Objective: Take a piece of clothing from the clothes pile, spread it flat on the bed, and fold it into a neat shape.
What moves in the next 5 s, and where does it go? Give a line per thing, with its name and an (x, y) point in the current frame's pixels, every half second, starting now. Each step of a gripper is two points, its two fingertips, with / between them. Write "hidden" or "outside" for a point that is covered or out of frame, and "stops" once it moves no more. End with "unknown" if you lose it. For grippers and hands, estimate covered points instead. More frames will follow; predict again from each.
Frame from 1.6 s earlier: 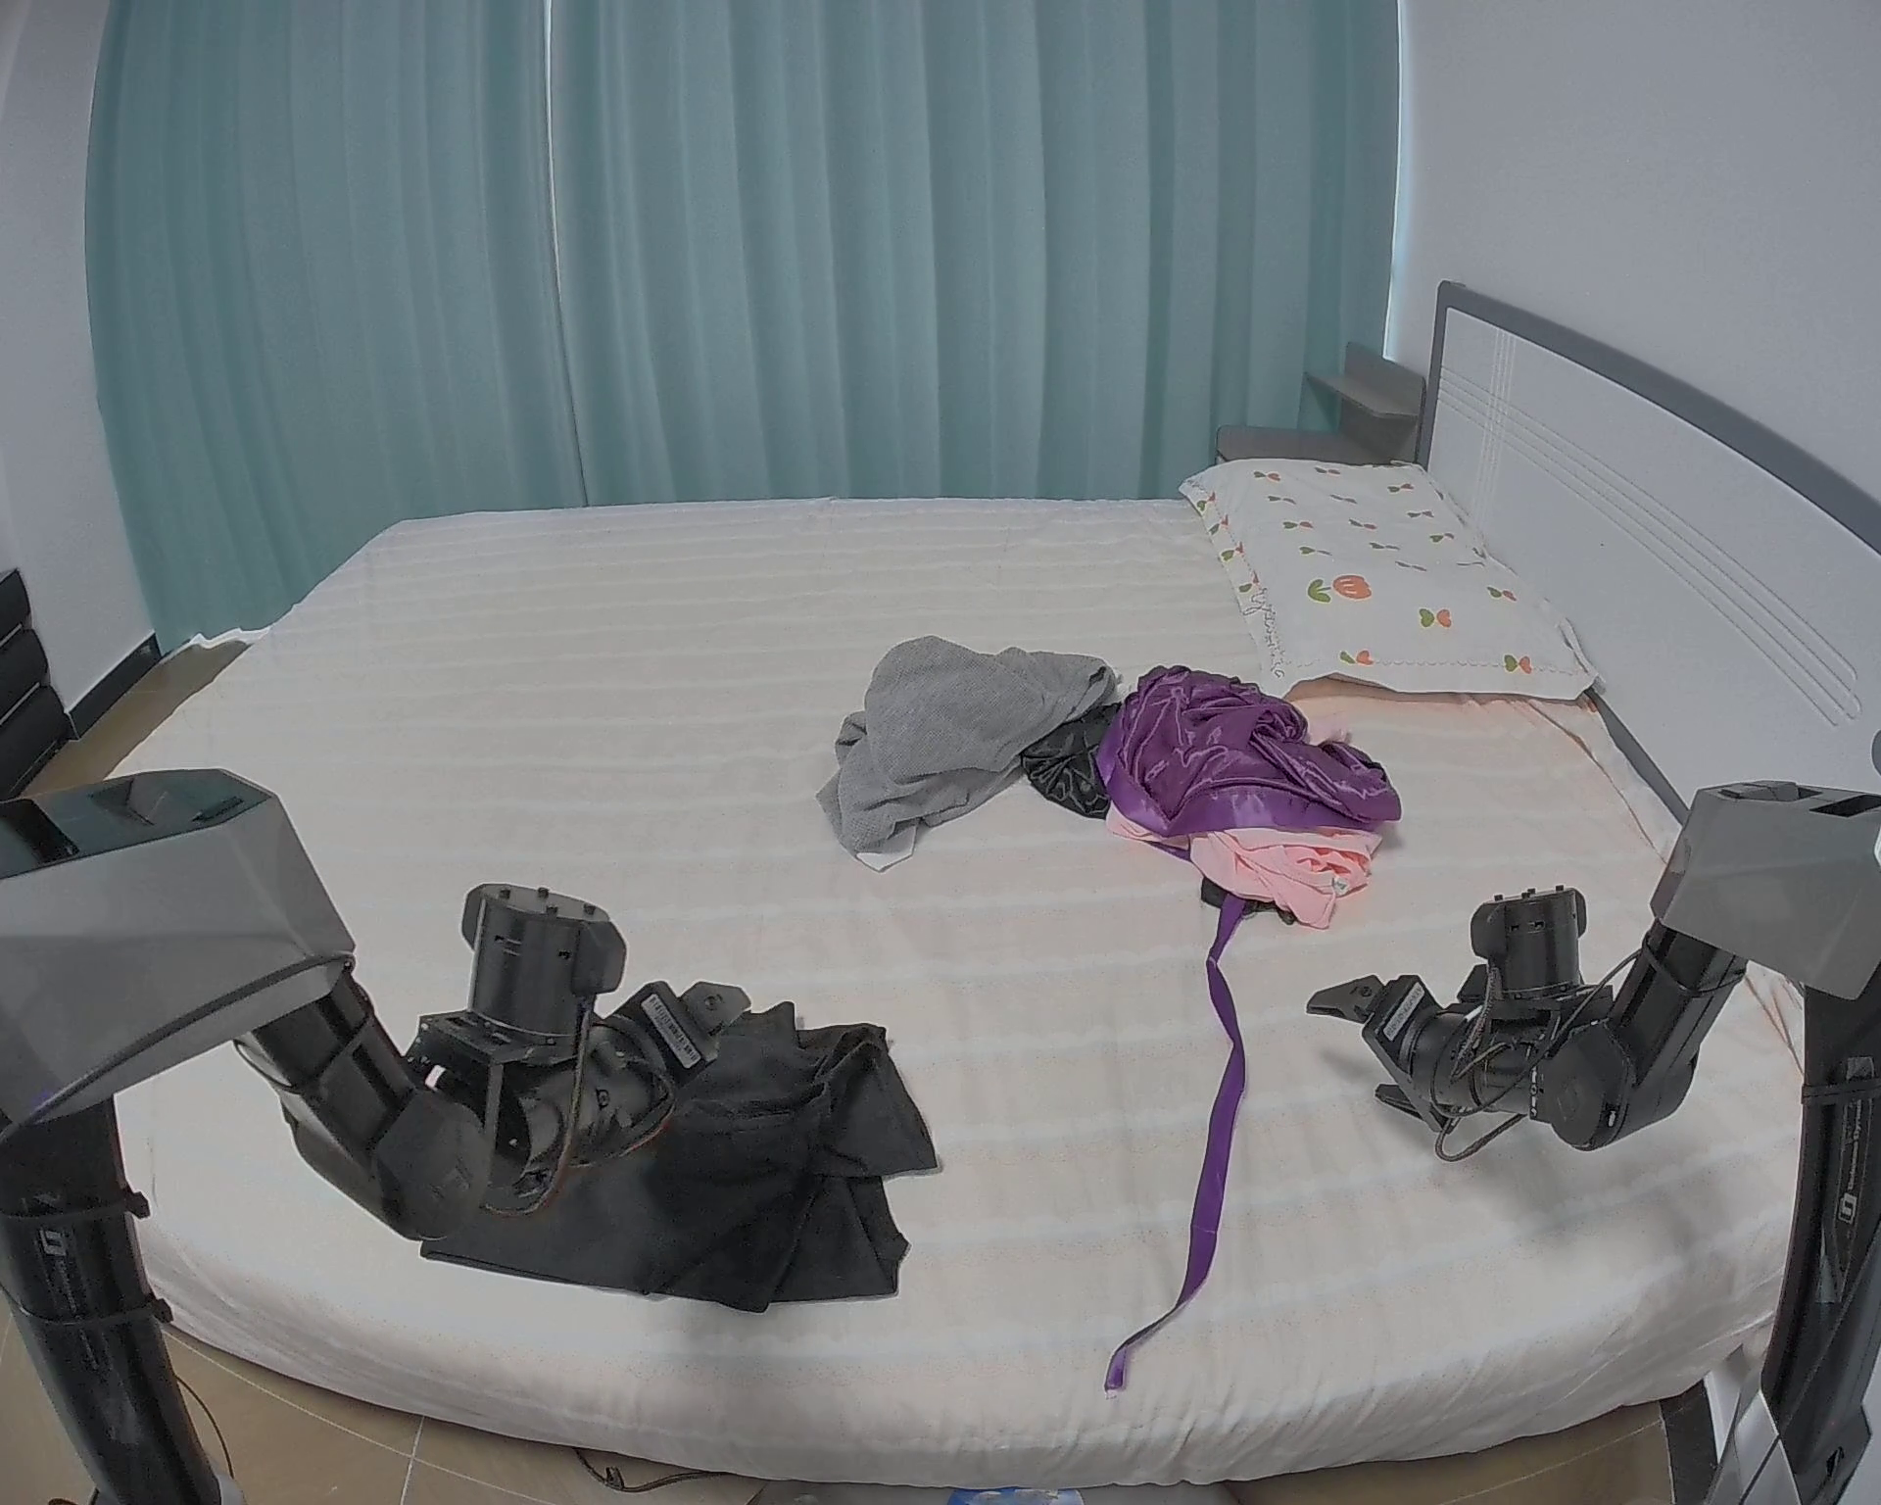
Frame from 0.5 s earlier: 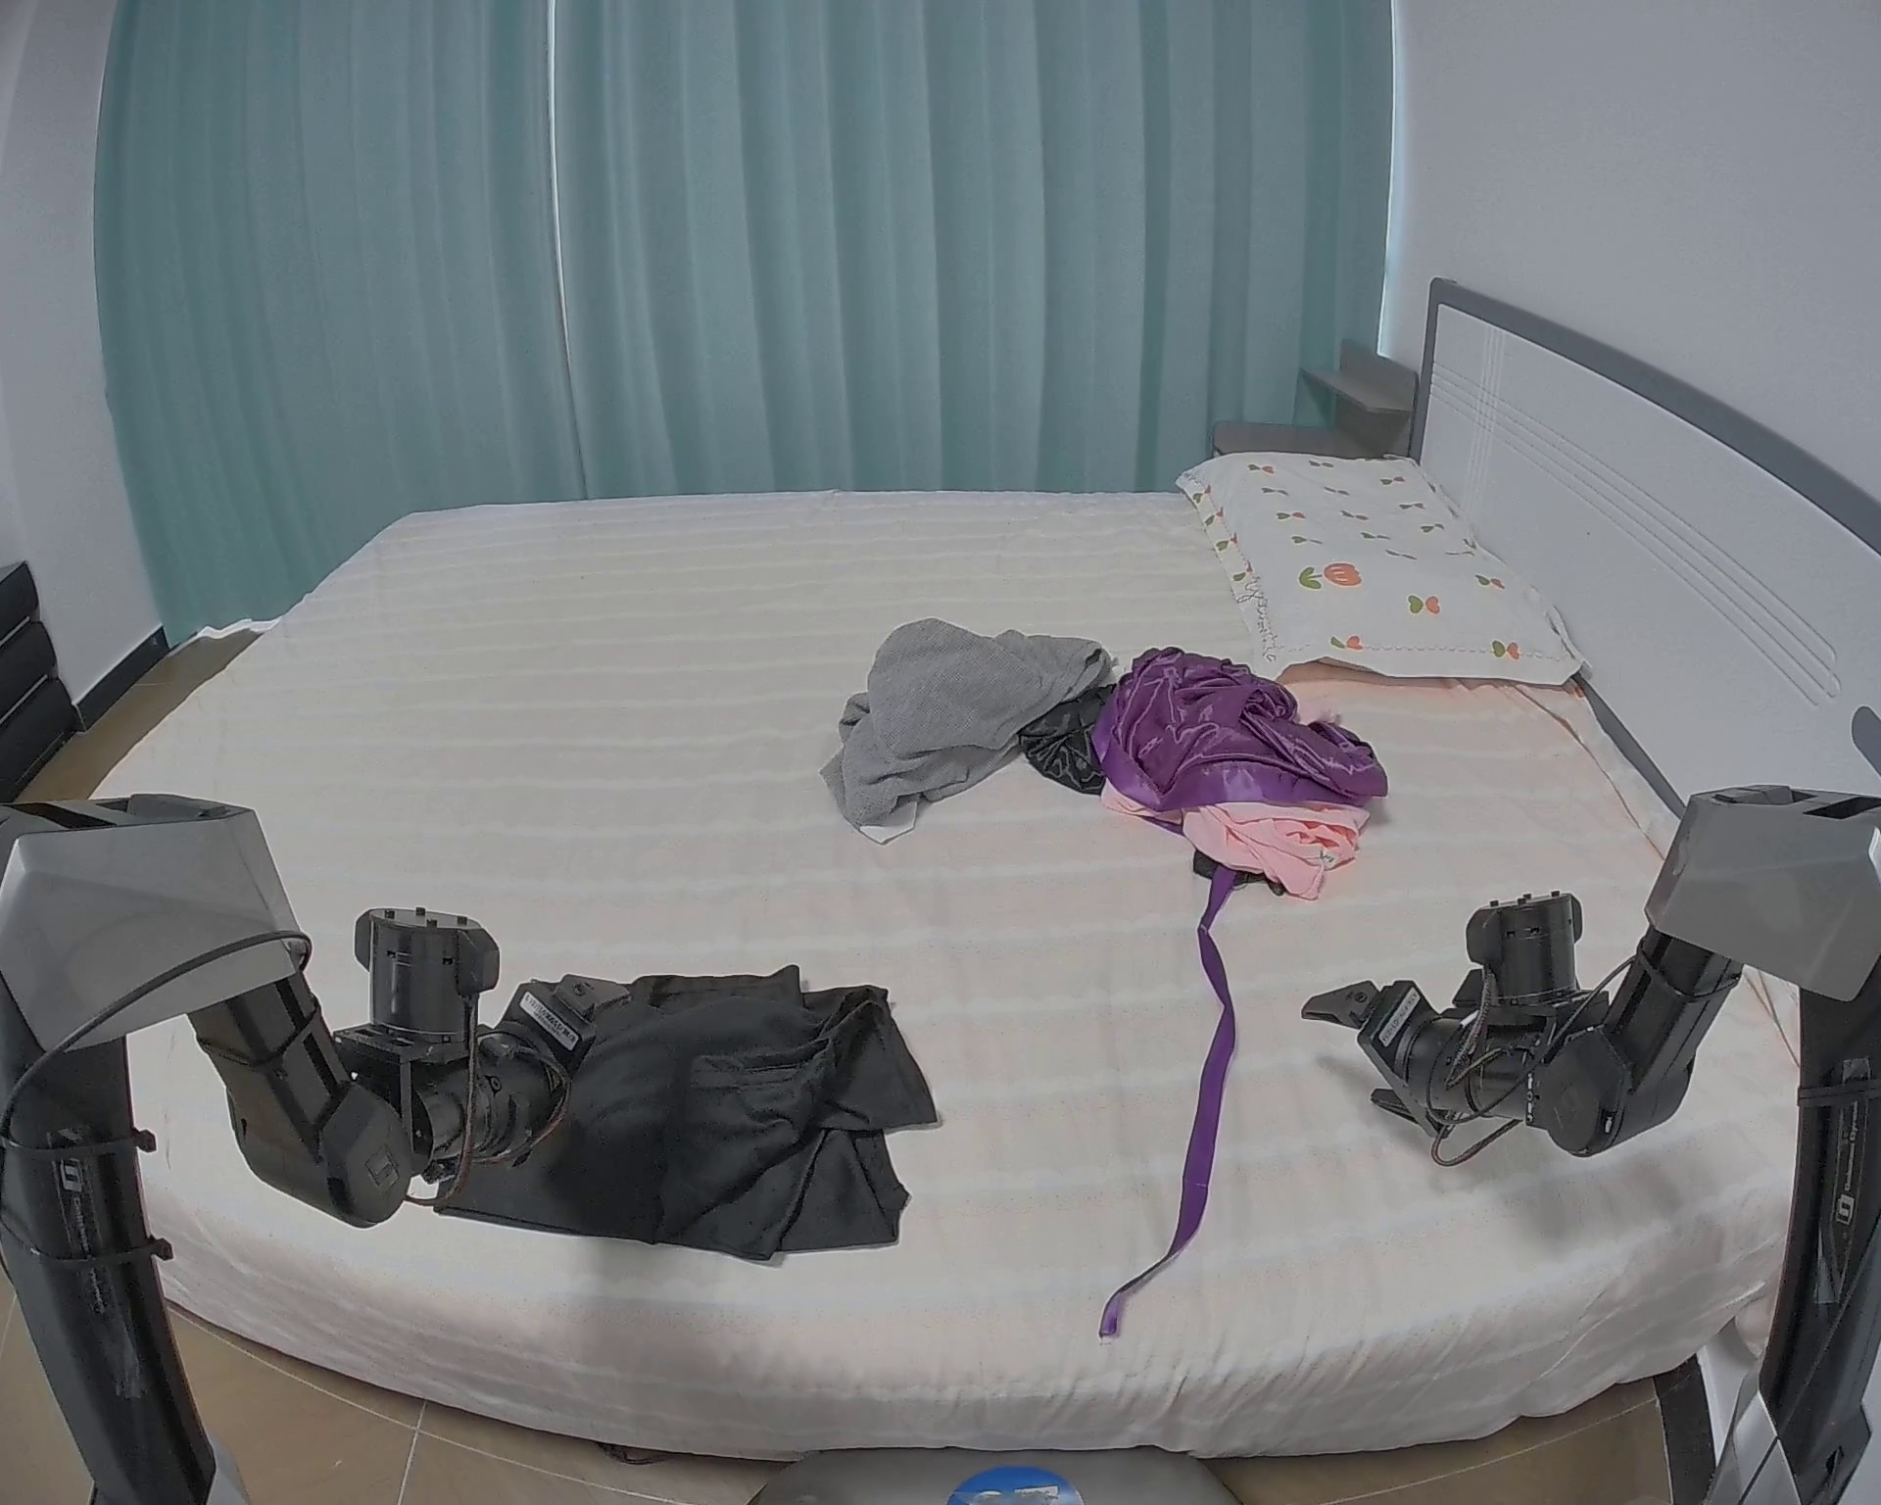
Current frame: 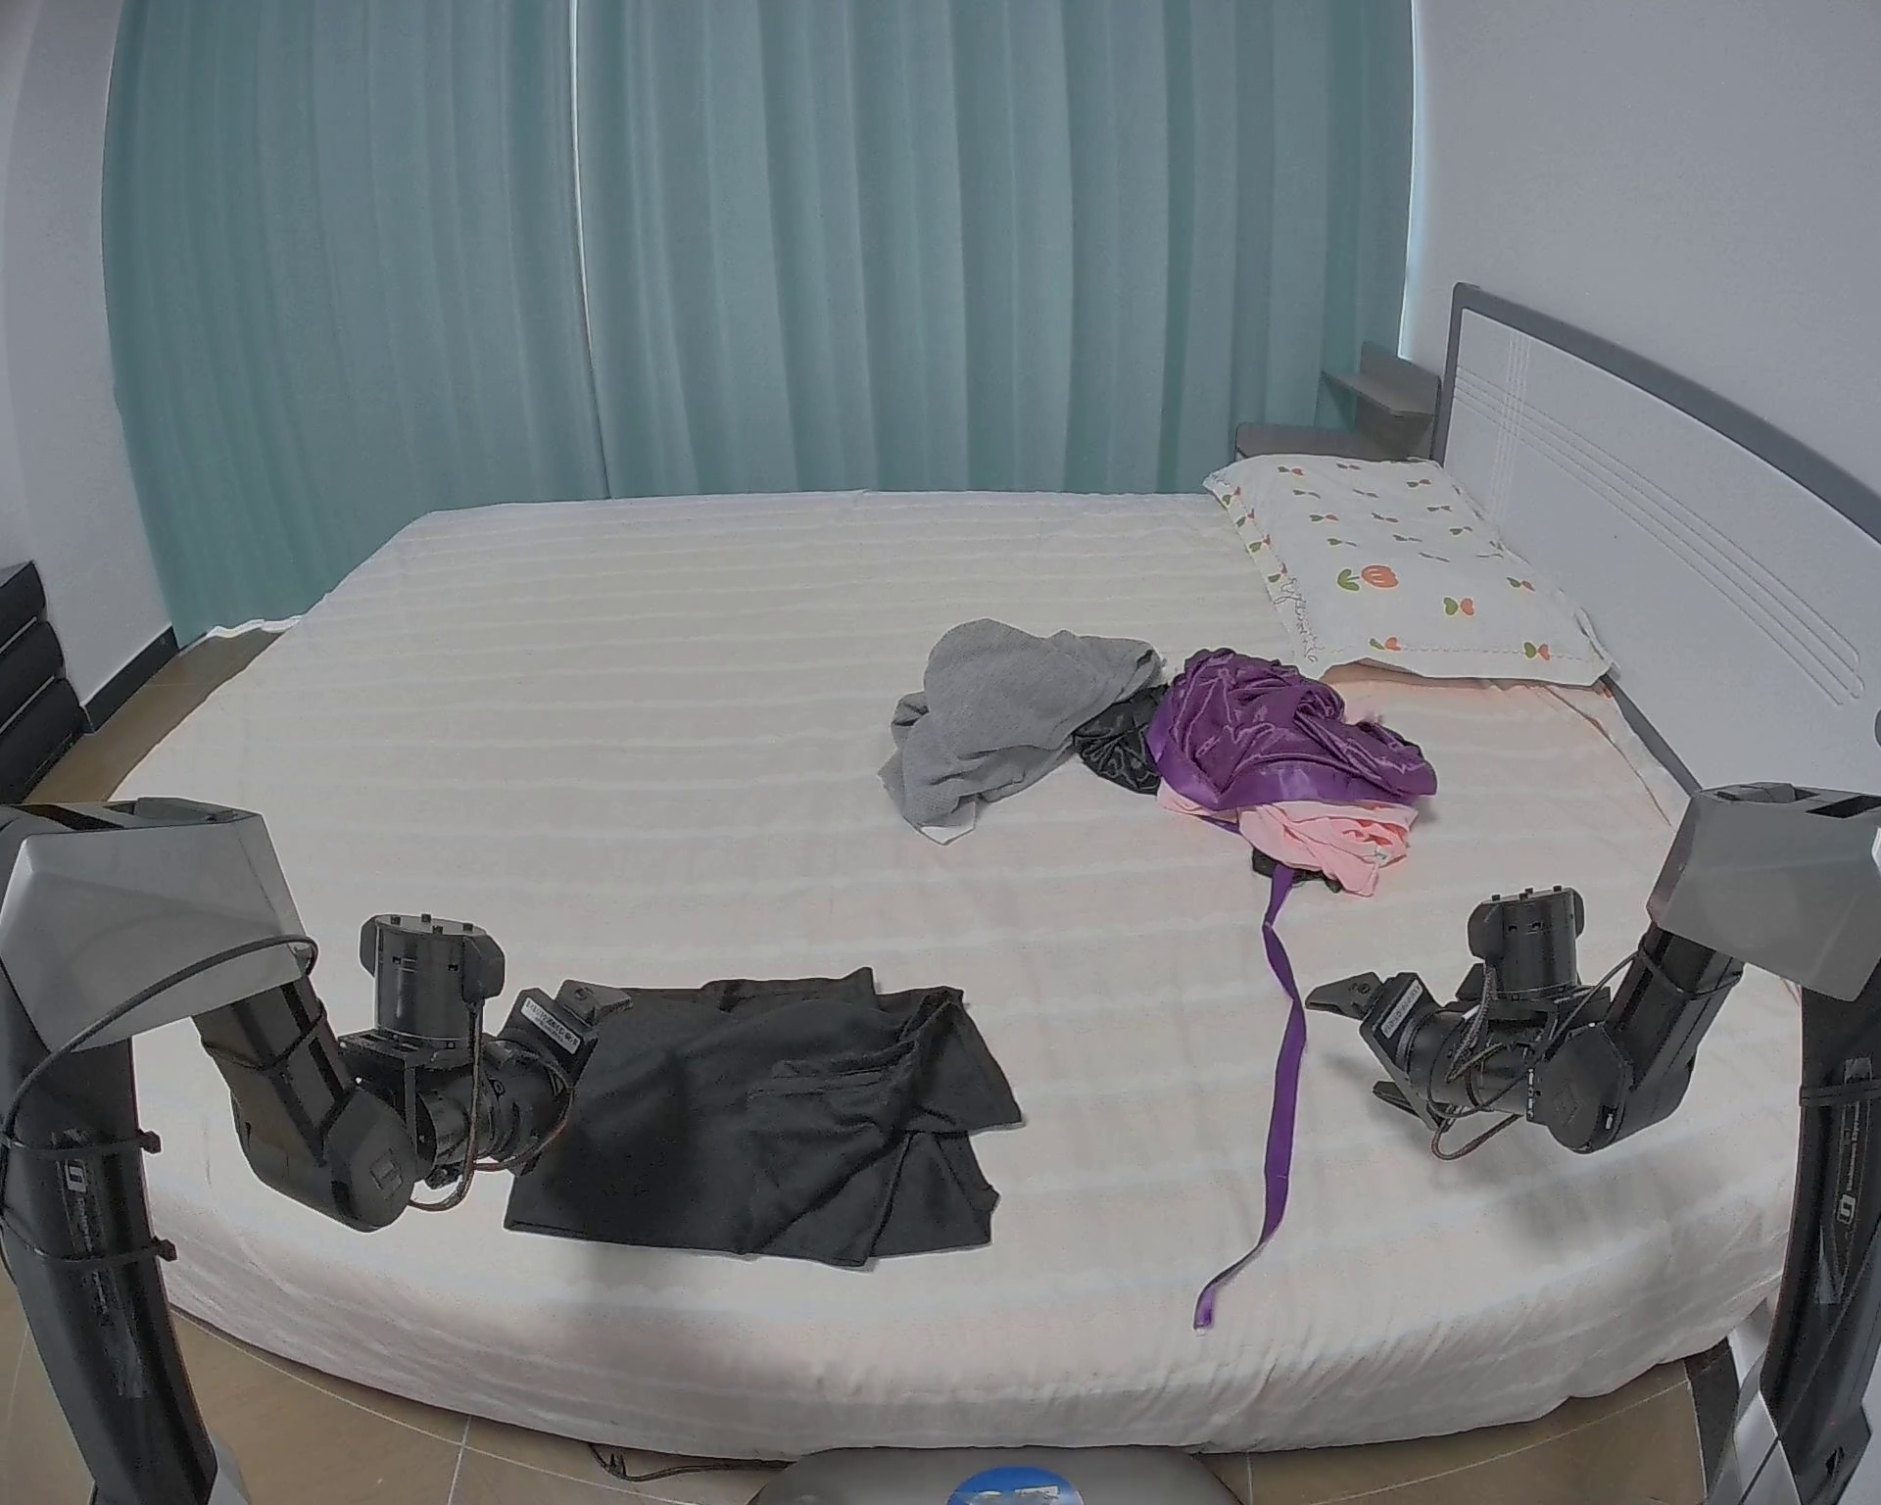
black trousers: (761, 1120) (893, 1123) (1004, 1129) (1023, 1140) (1023, 1140) (1026, 1140) stops
robot's right gripper: (1311, 1004)/(1376, 1088) (1179, 1046)/(1281, 1111) (1076, 1120)/(1213, 1138) (1046, 1145)/(1184, 1146) (1124, 1151)/(1260, 1144) (1249, 1184)/(1383, 1185) (1216, 1135)/(1333, 1153) (1225, 1179)/(1290, 1191) (1290, 1215)/(1297, 1216) (1232, 1138)/(1333, 1171) (1188, 977)/(1268, 1041)

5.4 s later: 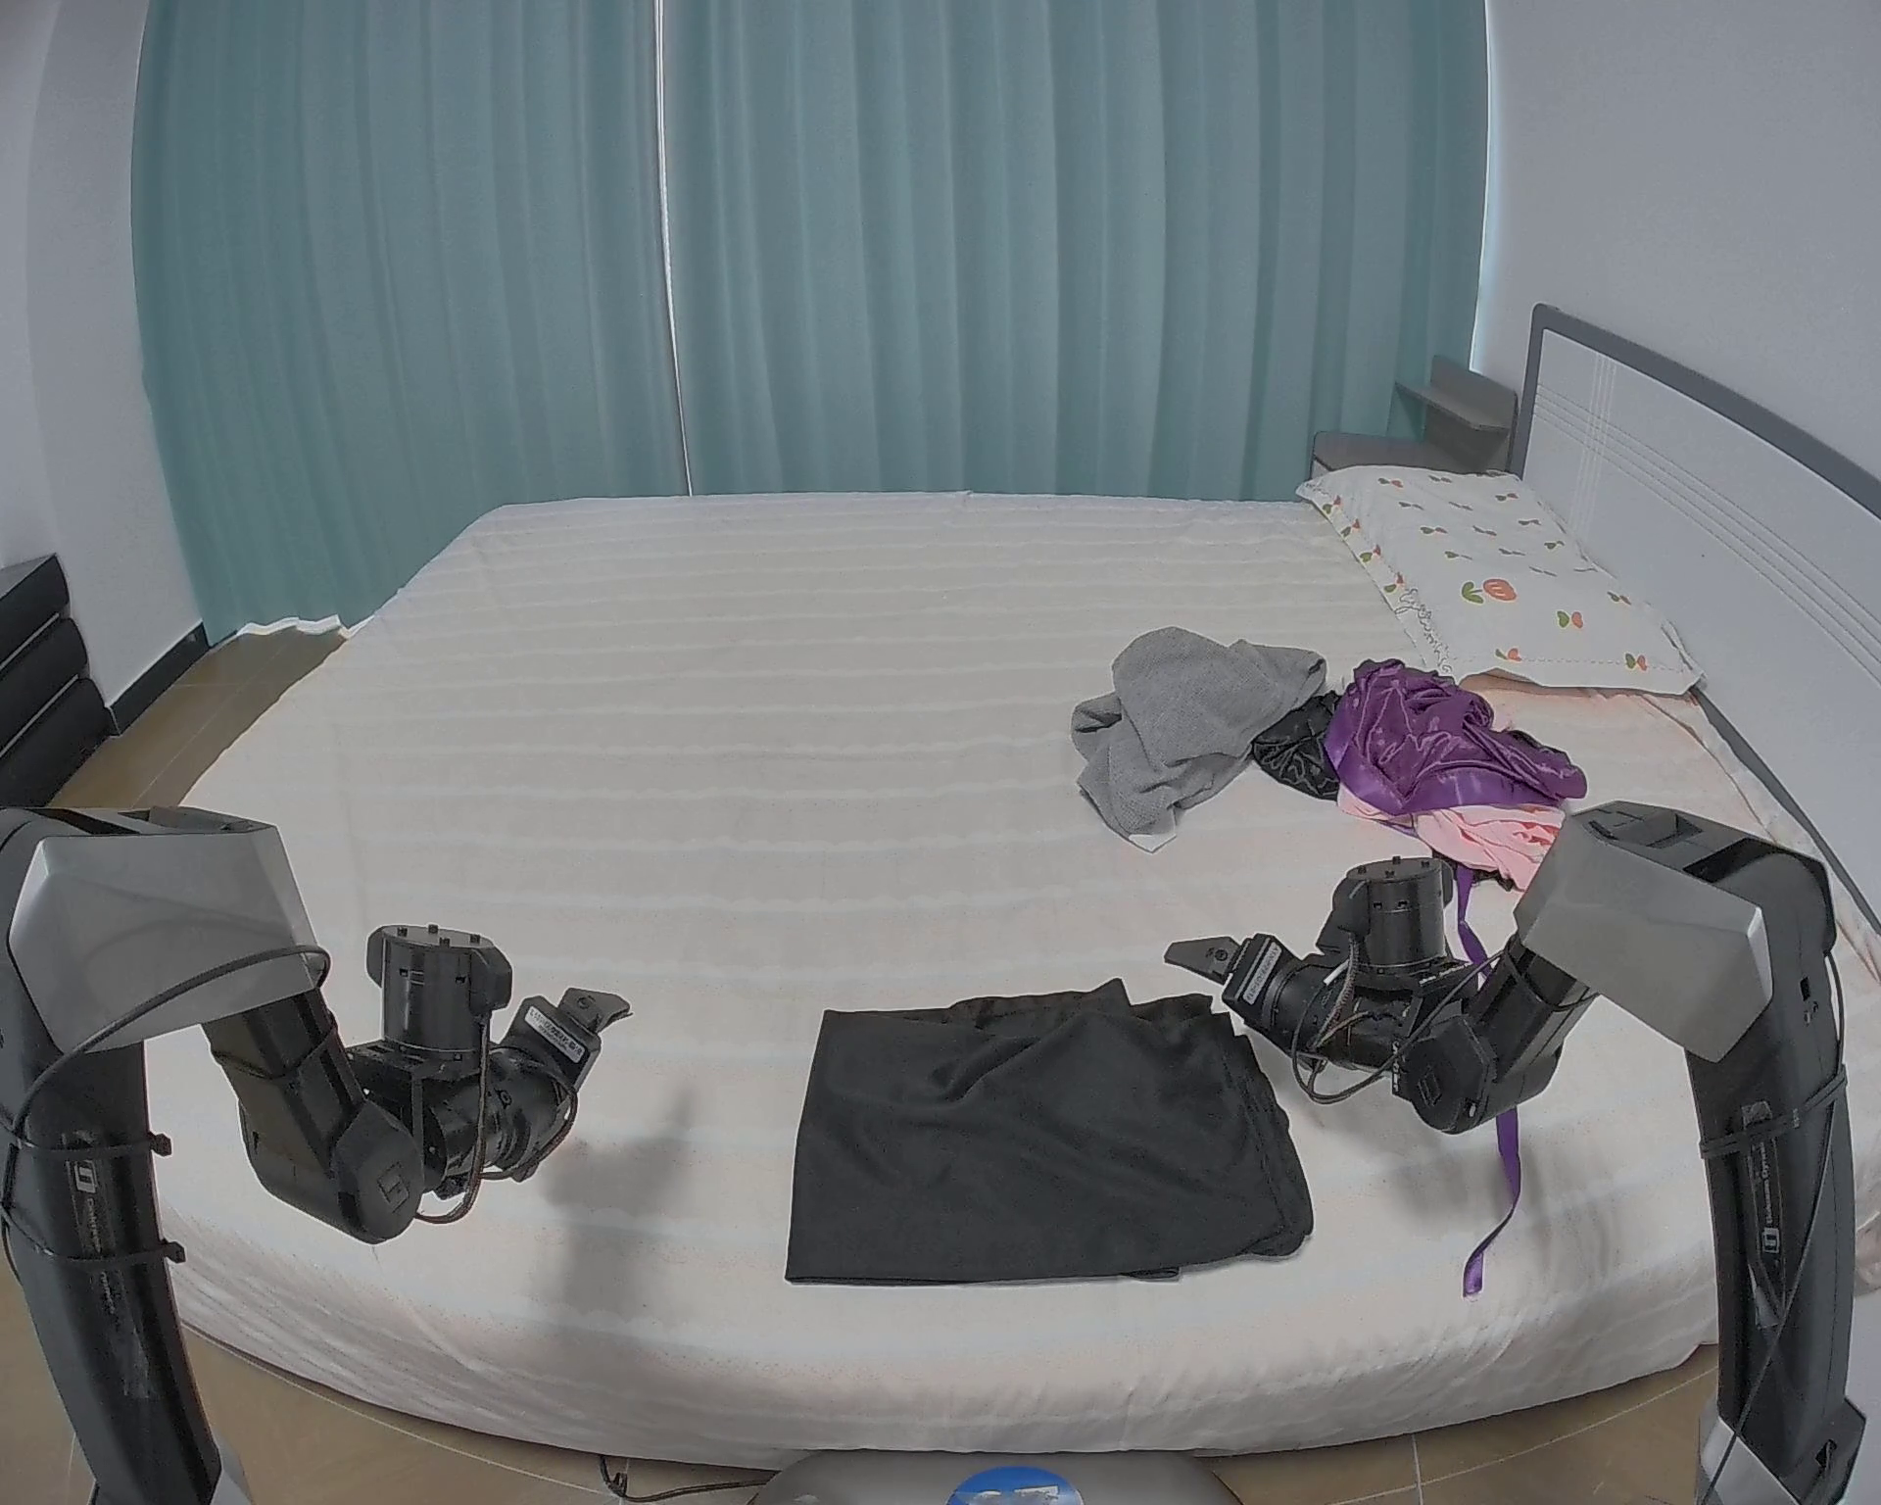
robot's left gripper: (561, 1119)/(622, 1011) (561, 1117)/(622, 1010) (558, 1118)/(619, 1011) (563, 1119)/(626, 1014) (654, 1074)/(738, 986) (773, 1031)/(871, 957) (805, 1049)/(908, 989) (824, 1013)/(831, 1009) (799, 1002)/(805, 998) (773, 1017)/(810, 990) (713, 1038)/(796, 954)
robot's right gripper: (1174, 956)/(1249, 1019) (1202, 999)/(1214, 1008) (1243, 998)/(1247, 1002) (1273, 990)/(1277, 994) (1275, 994)/(1279, 998) (1271, 1001)/(1274, 1005) (1267, 1003)/(1271, 1007) (1268, 997)/(1271, 1000) (1254, 975)/(1258, 979) (1233, 971)/(1247, 983) (1234, 1017)/(1302, 1085)

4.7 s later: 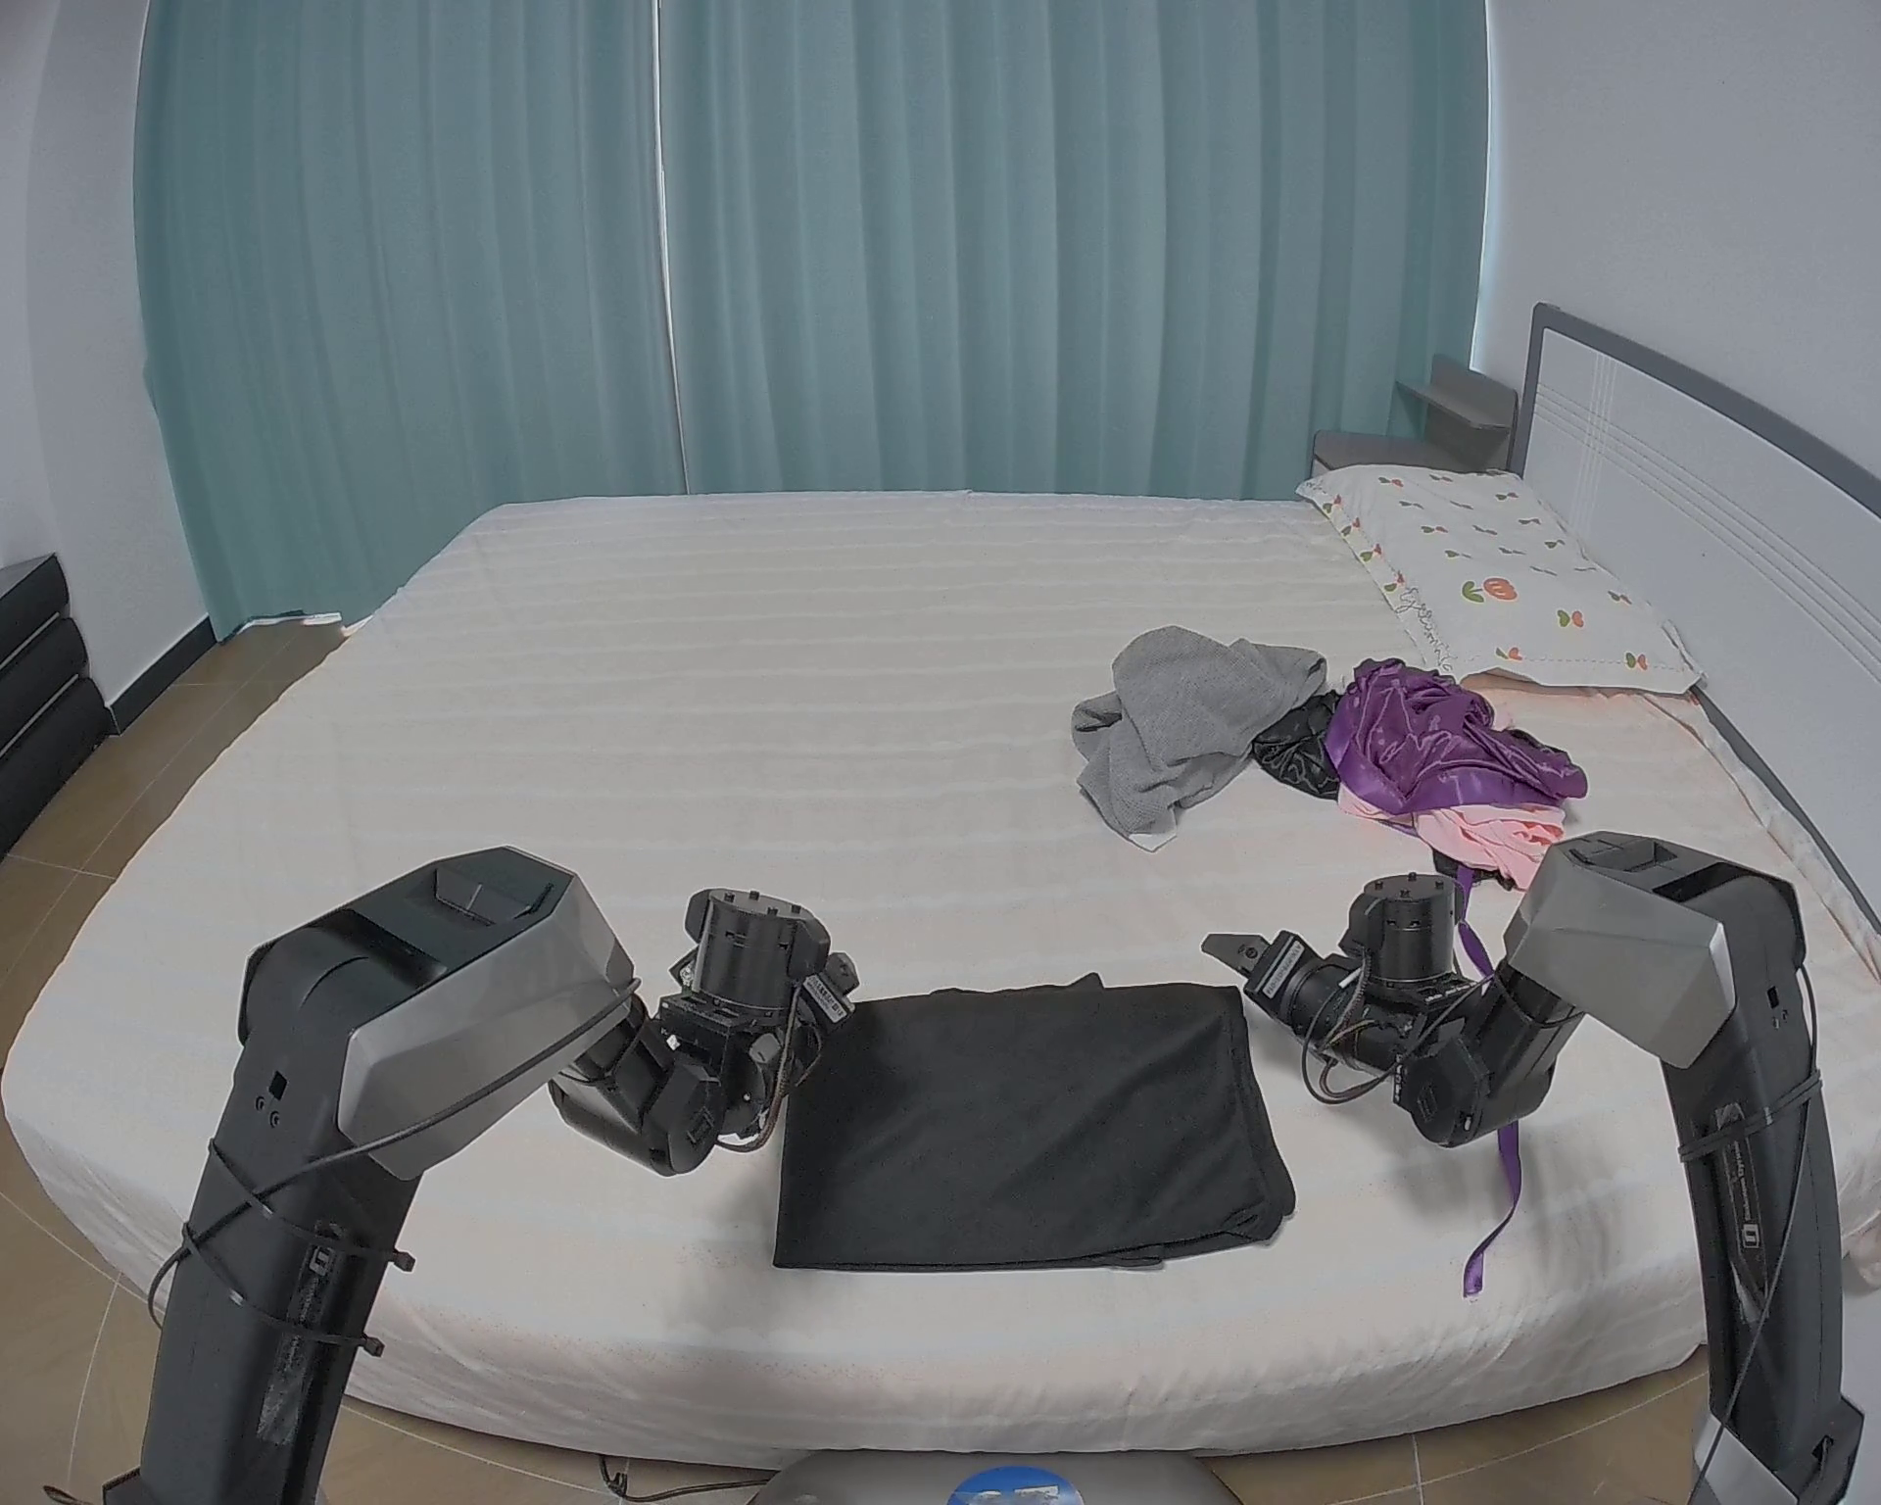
robot's left gripper: (745, 1037)/(837, 967) (686, 1031)/(763, 942) (656, 1019)/(729, 926) stops
robot's right gripper: (1214, 945)/(1275, 1001) (1242, 1090)/(1314, 1157) (1214, 1187)/(1302, 1226) (1235, 1202)/(1285, 1220) (1285, 1227)/(1290, 1228) (1294, 1241)/(1299, 1242) (1253, 1169)/(1347, 1192) (1205, 974)/(1284, 1033) (1199, 958)/(1264, 1015) (1238, 983)/(1242, 987) (1243, 973)/(1255, 984)

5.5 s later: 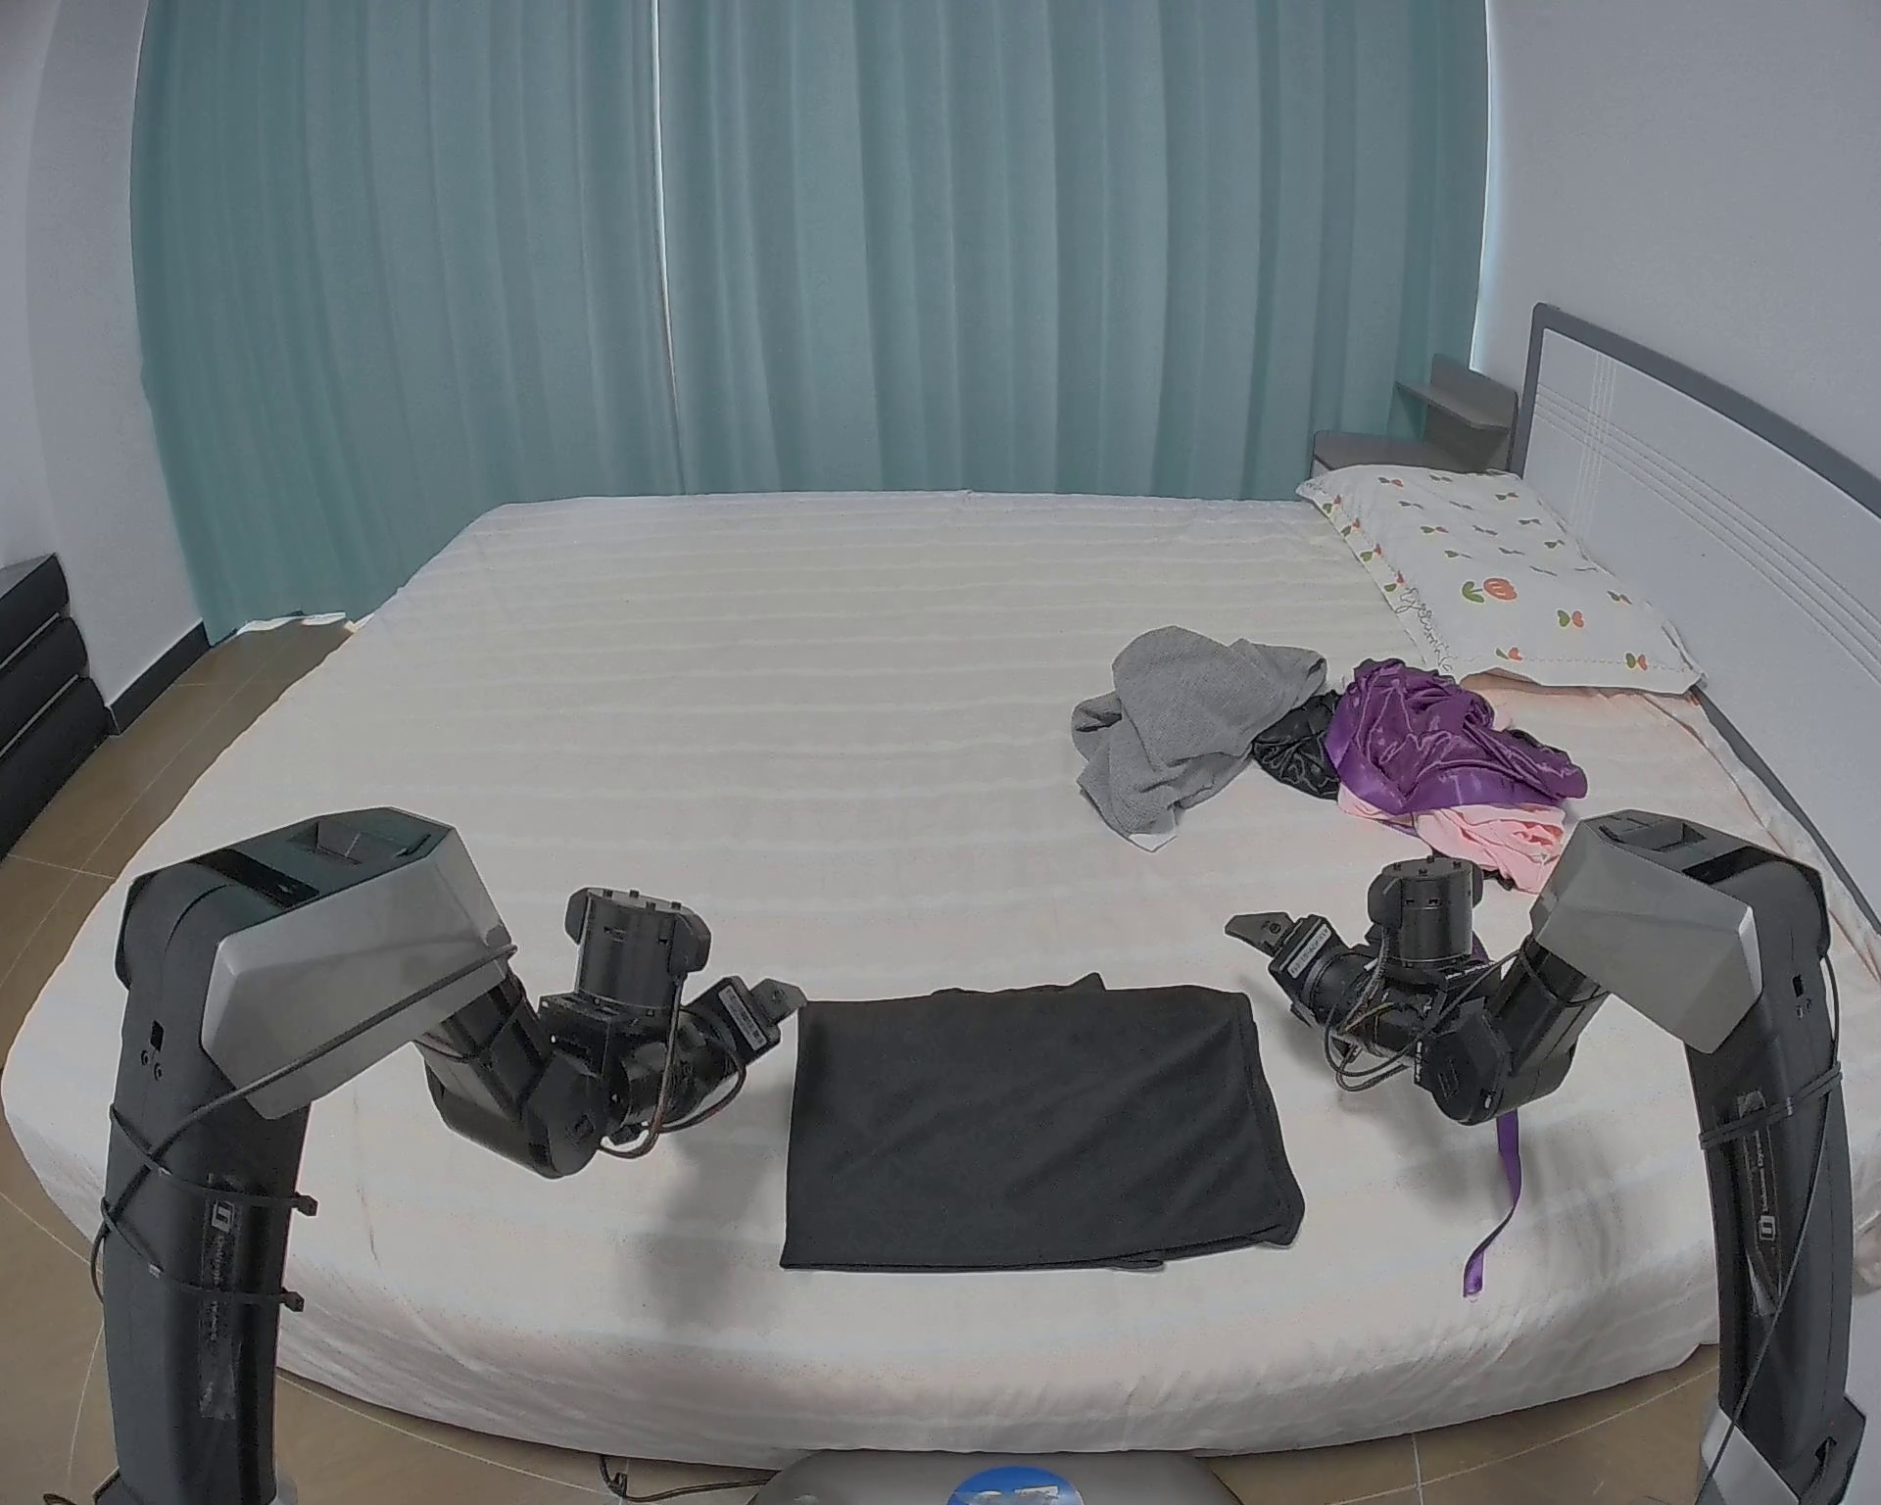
black trousers: (1035, 1129) (1035, 1129) (1031, 1129) (1027, 1129) (1025, 1128) (1023, 1126) (1011, 1126) (982, 1126) stops
robot's left gripper: (696, 1067)/(792, 998) (757, 1105)/(873, 1065) (788, 1105)/(876, 1076) (821, 1090)/(828, 1087) (808, 1087)/(815, 1083) (804, 1087)/(811, 1083) (779, 1090)/(787, 1087) (749, 1080)/(756, 1077) (739, 1076)/(746, 1073) (741, 1076)/(748, 1072) (740, 1083)/(761, 1072)

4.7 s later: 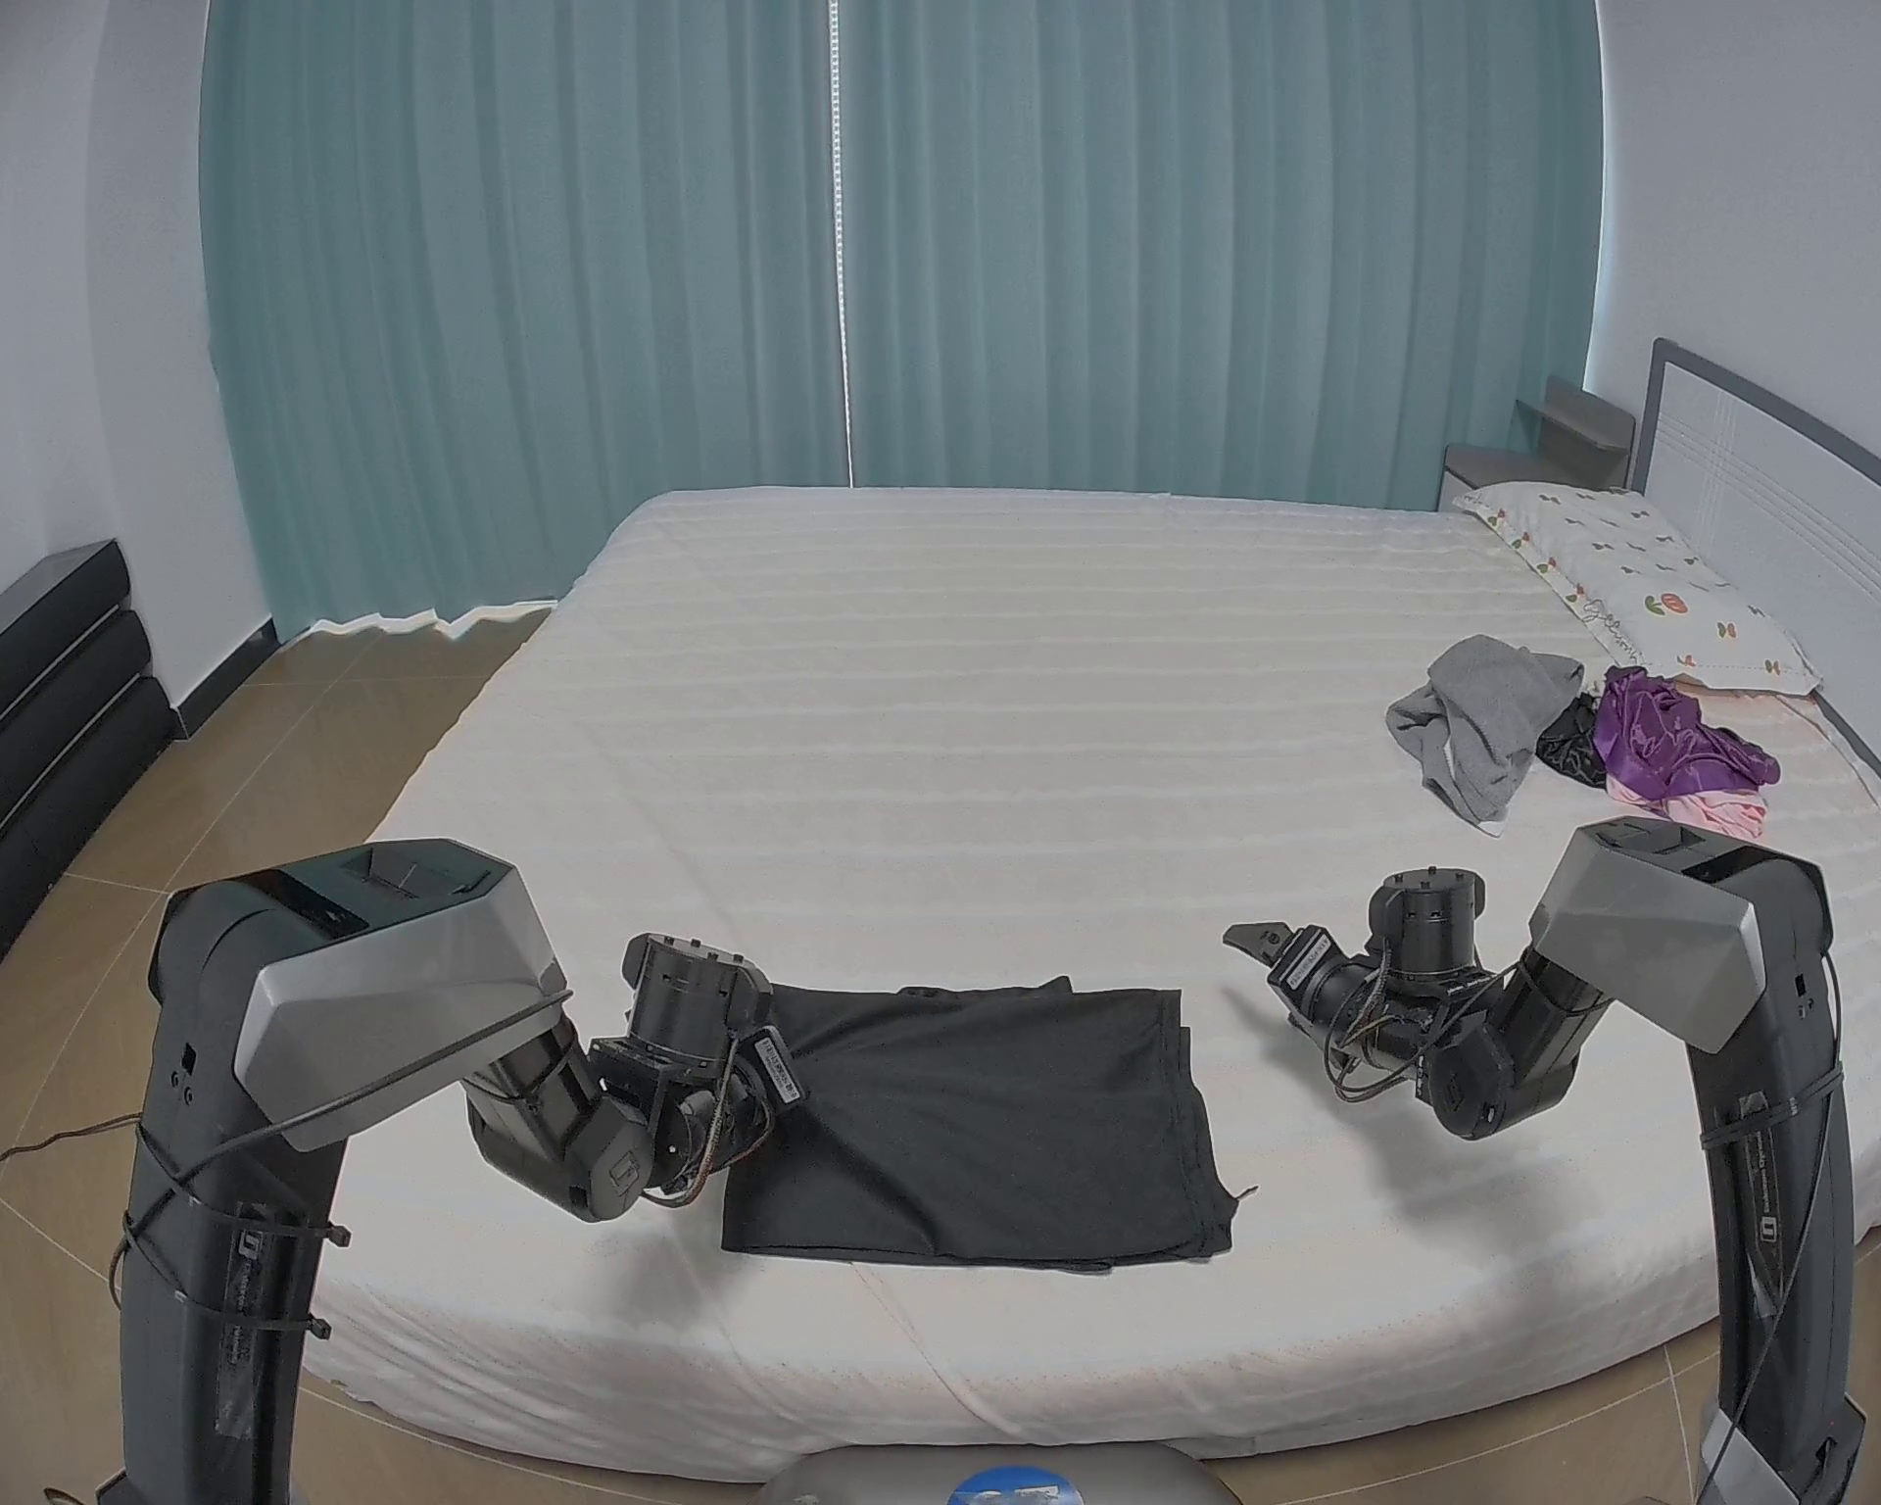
robot's left gripper: (744, 1078)/(751, 1075) (704, 1102)/(799, 1053) (681, 1104)/(789, 1045) (630, 1010)/(726, 926) (511, 818)/(624, 707) (235, 732)/(369, 615) outside outside outside (40, 1224)/(178, 1289) (114, 1251)/(238, 1345)
robot's right gripper: (1239, 936)/(1300, 1014) (1239, 936)/(1300, 1014) (1239, 941)/(1301, 1018) (1305, 950)/(1369, 1031) (1500, 842)/(1569, 921) (1708, 942)/(1778, 955) (1762, 1194)/(1851, 1113) (1820, 1229)/outside (1774, 1262)/outside (1764, 1271)/(1873, 1177) (1732, 1311)/(1835, 1214)

